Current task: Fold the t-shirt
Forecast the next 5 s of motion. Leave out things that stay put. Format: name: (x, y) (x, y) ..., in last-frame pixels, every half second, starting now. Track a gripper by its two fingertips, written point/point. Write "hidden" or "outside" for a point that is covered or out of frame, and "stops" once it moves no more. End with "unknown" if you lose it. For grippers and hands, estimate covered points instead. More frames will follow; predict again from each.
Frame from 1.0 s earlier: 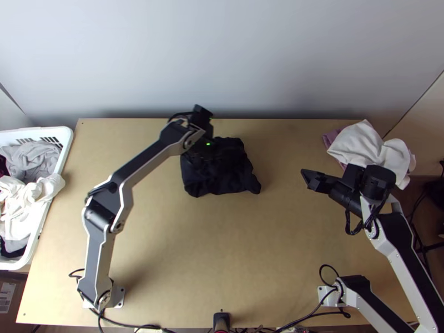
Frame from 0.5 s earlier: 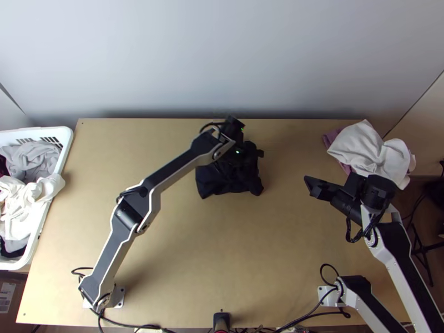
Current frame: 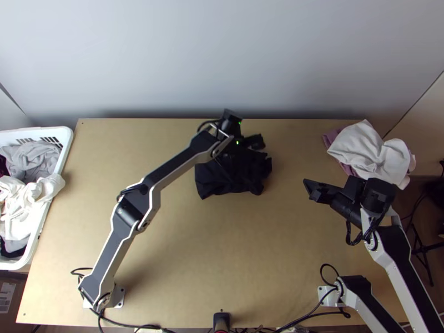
black t-shirt: (230, 169) (230, 169) (230, 169) (230, 169) (223, 163) (221, 160) (244, 146) (297, 121) (344, 119) (365, 135) (370, 150)
robot's left gripper: (248, 148)/(267, 143) (223, 131)/(244, 126) (167, 138)/(186, 132) (148, 141)/(166, 133) (134, 142)/(152, 132) (130, 143)/(148, 133) (126, 149)/(143, 139) (126, 156)/(143, 146) (129, 162)/(145, 153) (127, 164)/(144, 156) (126, 168)/(143, 160)
robot's right gripper: (302, 179)/(321, 184) (287, 180)/(303, 187) (260, 180)/(275, 190) (241, 175)/(256, 187) (228, 164)/(240, 172) (235, 163)/(236, 163) (248, 139)/(250, 139) (299, 99)/(301, 100) (353, 106)/(355, 107) (385, 120)/(387, 121) (389, 158)/(391, 159)

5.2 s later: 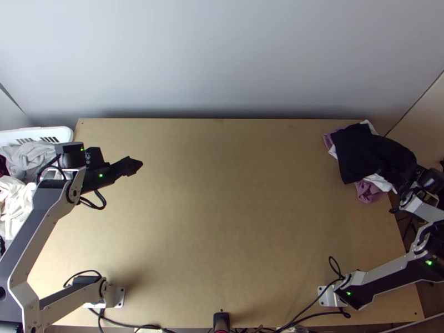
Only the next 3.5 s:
robot's left gripper: (125, 171)/(142, 163) (121, 176)/(139, 168) (113, 179)/(130, 172) (99, 181)/(119, 176) (91, 182)/(114, 181) (88, 190)/(112, 191) (92, 199)/(116, 199) (94, 206)/(117, 205)
robot's right gripper: (390, 167)/(392, 168) (389, 166)/(408, 176) (396, 160)/(420, 172) (357, 170)/(383, 176) (333, 195)/(359, 194) (321, 199)/(348, 194) (312, 206)/(338, 201) (311, 208)/(337, 203)

